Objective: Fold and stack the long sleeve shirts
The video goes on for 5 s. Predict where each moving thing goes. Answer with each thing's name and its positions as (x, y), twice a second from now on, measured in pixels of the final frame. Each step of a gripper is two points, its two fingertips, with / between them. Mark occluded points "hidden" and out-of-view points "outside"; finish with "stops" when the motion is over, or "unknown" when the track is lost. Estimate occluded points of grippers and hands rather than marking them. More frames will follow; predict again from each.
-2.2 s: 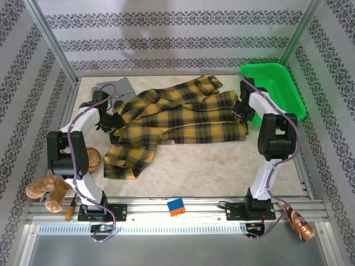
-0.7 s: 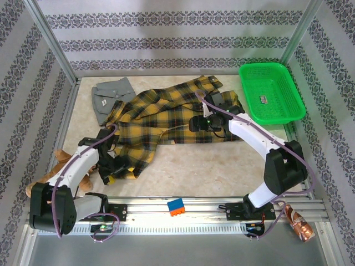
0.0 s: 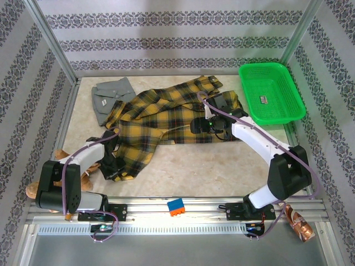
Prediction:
yellow and black plaid shirt: (171, 121) (173, 117) (176, 114) (175, 113) (176, 114) (177, 116) (177, 119) stops
robot's left gripper: (120, 178)/(124, 175) (128, 147)/(128, 147) (136, 99)/(136, 99) (141, 74)/(141, 73) (143, 105)/(143, 105) (142, 128)/(142, 128) (157, 156)/(162, 152) (143, 140)/(159, 130) (130, 132)/(144, 121) (134, 130)/(147, 120) (135, 130)/(148, 120)
robot's right gripper: (193, 128)/(208, 128) (195, 128)/(209, 128) (196, 127)/(211, 127) (197, 127)/(211, 127) (197, 126)/(212, 127) (197, 129)/(211, 130) (197, 129)/(211, 130) (192, 127)/(206, 130) (157, 142)/(169, 142) (157, 150)/(167, 149) (158, 153)/(164, 152)

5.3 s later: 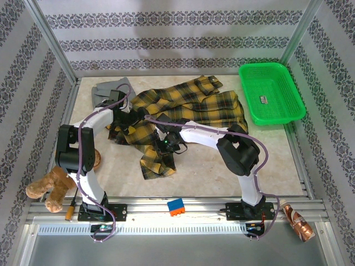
yellow and black plaid shirt: (176, 120) (175, 116) (175, 111) (175, 109) (175, 108) (175, 109) (176, 110) (176, 111) (177, 114) (178, 116) (178, 118)
robot's left gripper: (136, 129)/(148, 118) (126, 100)/(138, 88) (118, 98)/(130, 86) (111, 108)/(124, 95) (119, 125)/(132, 113) (144, 134)/(153, 127) (153, 121)/(160, 114) (146, 118)/(152, 106) (109, 127)/(117, 112) (107, 131)/(118, 116) (122, 123)/(134, 109)
robot's right gripper: (159, 155)/(161, 154) (151, 129)/(152, 129) (146, 58)/(146, 58) (144, 49)/(144, 49) (147, 27)/(147, 27) (143, 31)/(143, 31) (132, 40)/(132, 40) (131, 48)/(131, 48) (145, 78)/(145, 78) (179, 127)/(179, 127) (197, 129)/(198, 128)

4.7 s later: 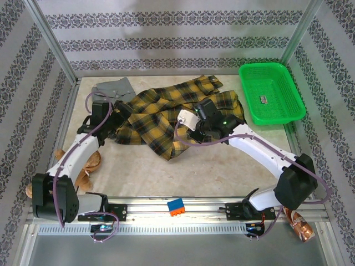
robot's left gripper: (117, 126)/(129, 111) (122, 123)/(134, 110) (124, 115)/(139, 106) (136, 123)/(152, 117) (136, 134)/(152, 128) (137, 135)/(152, 128) (137, 135)/(152, 128) (136, 133)/(150, 125) (130, 128)/(142, 117) (121, 120)/(132, 107) (112, 117)/(122, 104)
robot's right gripper: (189, 129)/(189, 129) (199, 138)/(204, 129) (197, 136)/(210, 139) (182, 142)/(192, 145) (196, 159)/(197, 159) (201, 190)/(209, 193) (206, 173)/(213, 180) (207, 172)/(214, 178) (197, 154)/(198, 154) (176, 65)/(176, 65) (199, 91)/(199, 91)

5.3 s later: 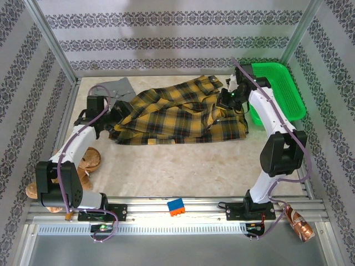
yellow and black plaid shirt: (179, 115) (179, 115) (179, 115) (179, 115) (179, 117) (179, 131) (178, 147) stops
robot's left gripper: (119, 123)/(131, 110) (131, 128)/(142, 115) (130, 130)/(142, 117) (131, 117)/(145, 110) (146, 128)/(149, 127) (138, 152)/(141, 151) (131, 156)/(140, 152) (150, 140)/(164, 139) (147, 162)/(161, 160) (145, 167)/(160, 165) (147, 166)/(161, 163)
robot's right gripper: (218, 106)/(218, 106) (229, 109)/(229, 110) (233, 116)/(234, 117) (223, 110)/(235, 111) (212, 132)/(217, 133) (211, 157)/(217, 158) (206, 149)/(218, 152) (209, 116)/(221, 118) (205, 117)/(215, 118) (204, 102)/(204, 102) (179, 63)/(180, 63)

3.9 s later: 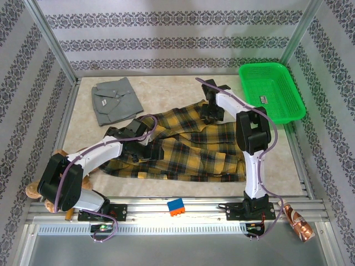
yellow and black plaid shirt: (178, 147) (177, 146) (177, 146) (176, 145) (175, 145) (175, 145) (174, 145) (174, 145) (174, 143) (173, 142) (172, 138)
robot's left gripper: (148, 159)/(162, 158) (145, 167)/(159, 165) (147, 166)/(161, 164) (142, 160)/(160, 156) (134, 109)/(149, 106) (147, 99)/(157, 100) (155, 103)/(163, 104) (157, 103)/(157, 103) (137, 99)/(137, 99) (131, 97)/(131, 97) (120, 91)/(120, 91)
robot's right gripper: (205, 118)/(217, 120) (206, 109)/(206, 109) (185, 63)/(185, 63) (172, 66)/(180, 72) (193, 99)/(206, 103) (192, 143)/(205, 147) (193, 148)/(205, 152) (193, 149)/(206, 153) (213, 143)/(226, 149) (231, 135)/(244, 138) (224, 125)/(235, 129)

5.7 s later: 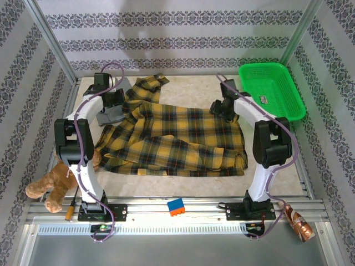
robot's right gripper: (214, 112)/(223, 116) (206, 135)/(215, 138) (213, 124)/(224, 129) (215, 104)/(226, 107) (210, 116)/(220, 117) (208, 118)/(218, 120) (208, 111)/(218, 114) (215, 113)/(226, 115) (218, 115)/(228, 116) (221, 115)/(222, 115) (220, 110)/(220, 110)

